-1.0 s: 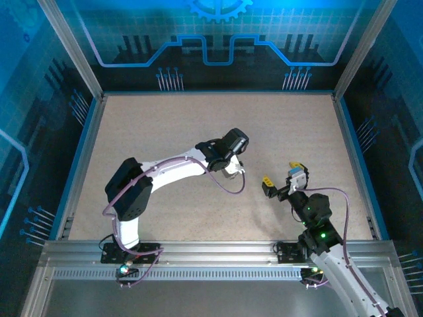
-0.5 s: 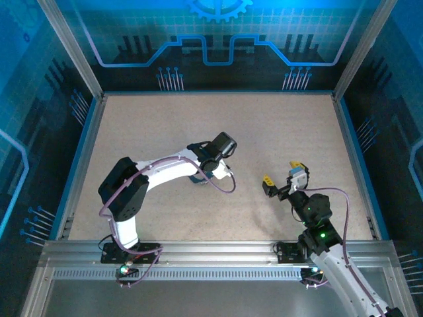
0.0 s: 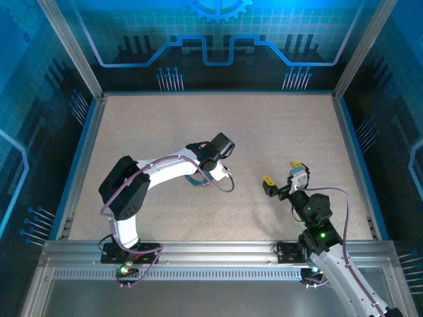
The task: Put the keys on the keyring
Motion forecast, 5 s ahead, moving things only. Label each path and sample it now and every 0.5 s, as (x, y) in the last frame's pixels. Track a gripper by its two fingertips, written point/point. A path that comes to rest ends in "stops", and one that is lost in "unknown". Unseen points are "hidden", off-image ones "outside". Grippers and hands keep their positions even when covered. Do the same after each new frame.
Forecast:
grey metal keyring plate: (200, 171) (206, 171) (211, 170) (217, 170) (220, 171) stops
robot's left gripper: (207, 153)/(207, 153) (214, 157)/(213, 158) (227, 158)/(226, 158) (247, 147)/(235, 160) (250, 137)/(243, 159) (188, 121)/(205, 140) (143, 139)/(167, 146) (141, 147)/(163, 150) stops
robot's right gripper: (267, 173)/(290, 163) (266, 173)/(290, 163) (266, 174)/(289, 163) (266, 174)/(289, 163) (266, 174)/(289, 164) (262, 169)/(284, 158) (265, 161)/(287, 153) (272, 150)/(294, 145) stops

